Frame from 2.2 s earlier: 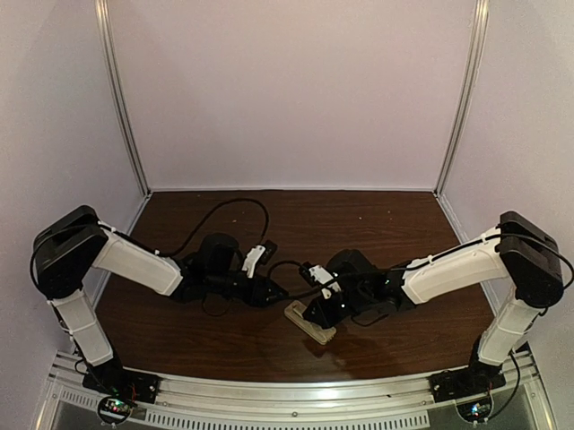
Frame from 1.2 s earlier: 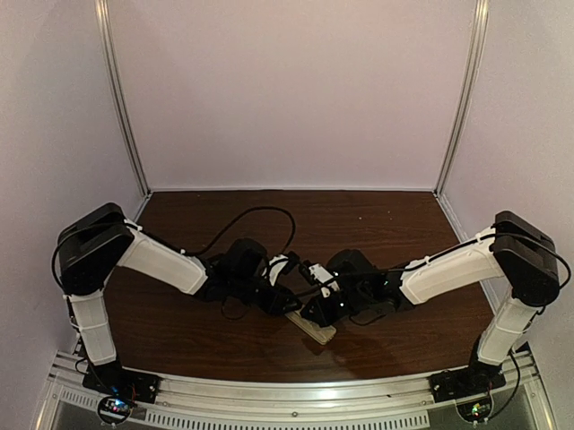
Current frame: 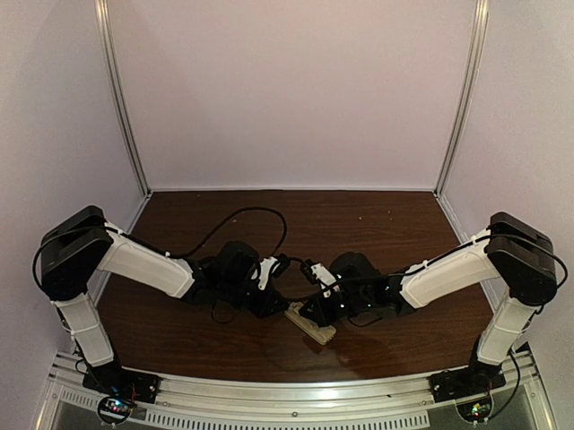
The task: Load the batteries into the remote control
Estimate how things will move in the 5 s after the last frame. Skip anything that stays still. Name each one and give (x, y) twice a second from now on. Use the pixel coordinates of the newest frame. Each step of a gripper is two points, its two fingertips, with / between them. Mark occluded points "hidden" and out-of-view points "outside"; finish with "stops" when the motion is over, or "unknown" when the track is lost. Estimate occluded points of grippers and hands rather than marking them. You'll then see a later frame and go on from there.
robot's left gripper: (284, 304)/(288, 307) (292, 302)/(294, 303) (296, 302)/(297, 303) (295, 305)/(296, 306) (289, 301)/(292, 303) (268, 265)/(287, 279) (293, 272)/(294, 307) (313, 297)/(304, 324) (310, 308)/(299, 331) (308, 314)/(300, 329) (311, 307)/(300, 324)
robot's right gripper: (301, 315)/(303, 314) (301, 315)/(303, 314) (301, 315)/(303, 314) (302, 317)/(304, 316) (301, 316)/(304, 315) (306, 305)/(320, 297) (343, 266)/(363, 260) (353, 268)/(374, 263) (355, 270)/(375, 265) (355, 271)/(374, 265) (353, 271)/(364, 261)

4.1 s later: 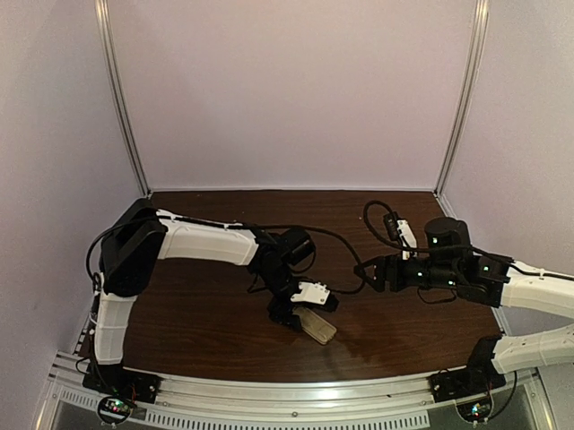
white remote control: (310, 322) (306, 322) (302, 321) (297, 320) (291, 323) (291, 327) (295, 332) (311, 325) (307, 298) (292, 300) (281, 302)
robot's left gripper: (311, 310)/(300, 332) (306, 317)/(298, 332) (308, 305)/(295, 323) (297, 317)/(277, 331) (293, 323)/(270, 333) (296, 329)/(274, 338) (296, 332)/(273, 339) (298, 276)/(271, 300) (240, 198)/(260, 223) (235, 234)/(258, 251) (233, 232)/(258, 249)
robot's right gripper: (355, 270)/(375, 265) (356, 271)/(374, 264) (348, 278)/(357, 266) (336, 306)/(336, 276) (320, 340)/(315, 301) (310, 342)/(307, 311) (305, 336)/(303, 315) (313, 325)/(313, 316) (312, 273)/(317, 268) (296, 282)/(300, 281) (283, 284)/(287, 284)

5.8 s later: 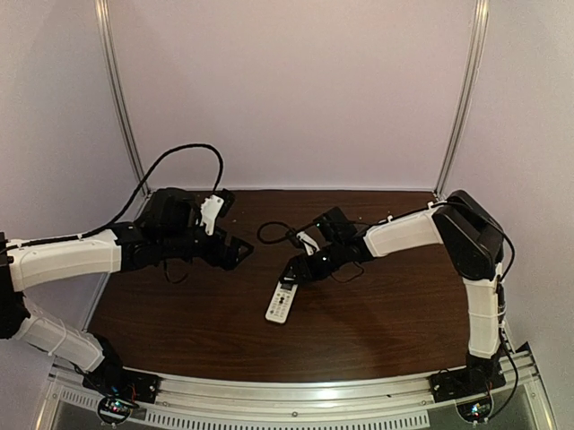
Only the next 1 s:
robot's left gripper: (226, 235)/(252, 249) (216, 219)/(243, 223) (196, 214)/(223, 213)
robot's right gripper: (282, 280)/(297, 277) (310, 228)/(333, 227) (361, 227)/(385, 229)

